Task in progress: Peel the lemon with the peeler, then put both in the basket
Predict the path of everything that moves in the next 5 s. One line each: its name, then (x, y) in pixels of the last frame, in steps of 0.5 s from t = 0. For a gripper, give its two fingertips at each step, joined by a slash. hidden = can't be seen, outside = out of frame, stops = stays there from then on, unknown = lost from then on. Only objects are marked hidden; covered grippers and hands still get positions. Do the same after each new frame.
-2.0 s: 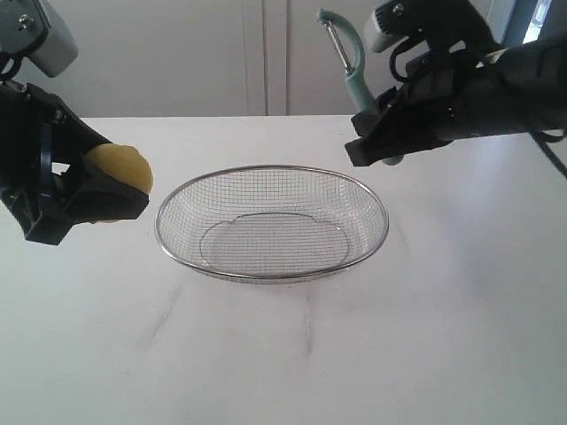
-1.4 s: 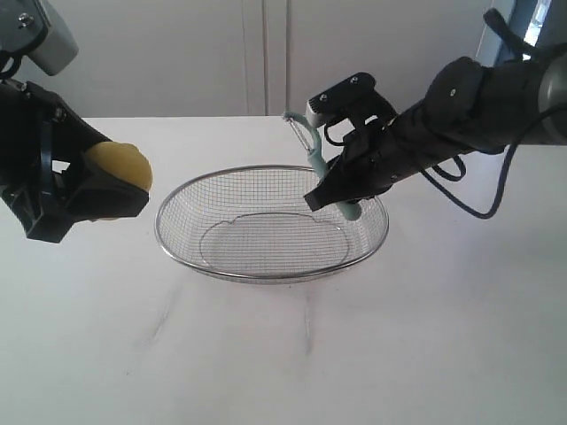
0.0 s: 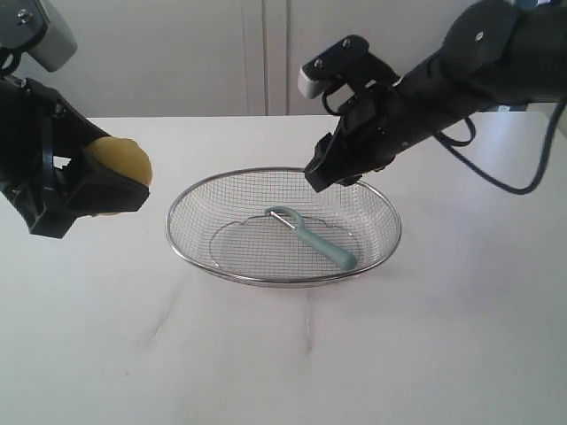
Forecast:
yellow lemon: (115, 175) (124, 175) (145, 173) (177, 187) (216, 211) (235, 226) (252, 235) (276, 244) (269, 240) stops
robot's left gripper: (115, 157)/(145, 198) (116, 157)/(145, 198) (123, 163)/(152, 202) (213, 146)/(247, 167) (223, 202)/(257, 218) (227, 219)/(261, 232) (229, 180)/(259, 192) (220, 148)/(222, 149) (219, 146)/(222, 147) (215, 128)/(218, 129) outside
robot's right gripper: (309, 180)/(331, 162) (357, 230)/(368, 220) (369, 227)/(369, 227) (355, 225)/(355, 225) (353, 220)/(354, 220) (352, 215)/(353, 215) (352, 215)/(353, 215) (352, 215)/(353, 215) (404, 180)/(404, 180) (444, 126)/(444, 126) (444, 126)/(444, 126)

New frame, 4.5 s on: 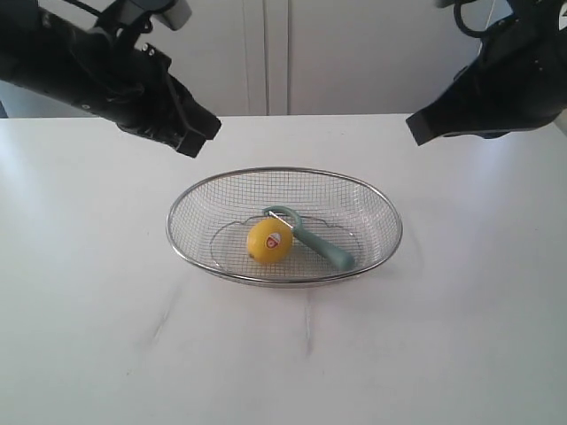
robot's left gripper: (215, 128)/(218, 129) outside outside outside outside outside outside outside outside outside outside
robot's right gripper: (444, 126)/(444, 126) (444, 126)/(444, 126) (444, 126)/(444, 126) (445, 126)/(446, 126) (445, 126)/(446, 126) (446, 125)/(446, 125) (446, 125)/(446, 125) (446, 125)/(446, 125) (446, 125)/(446, 125) (463, 102)/(463, 102) outside

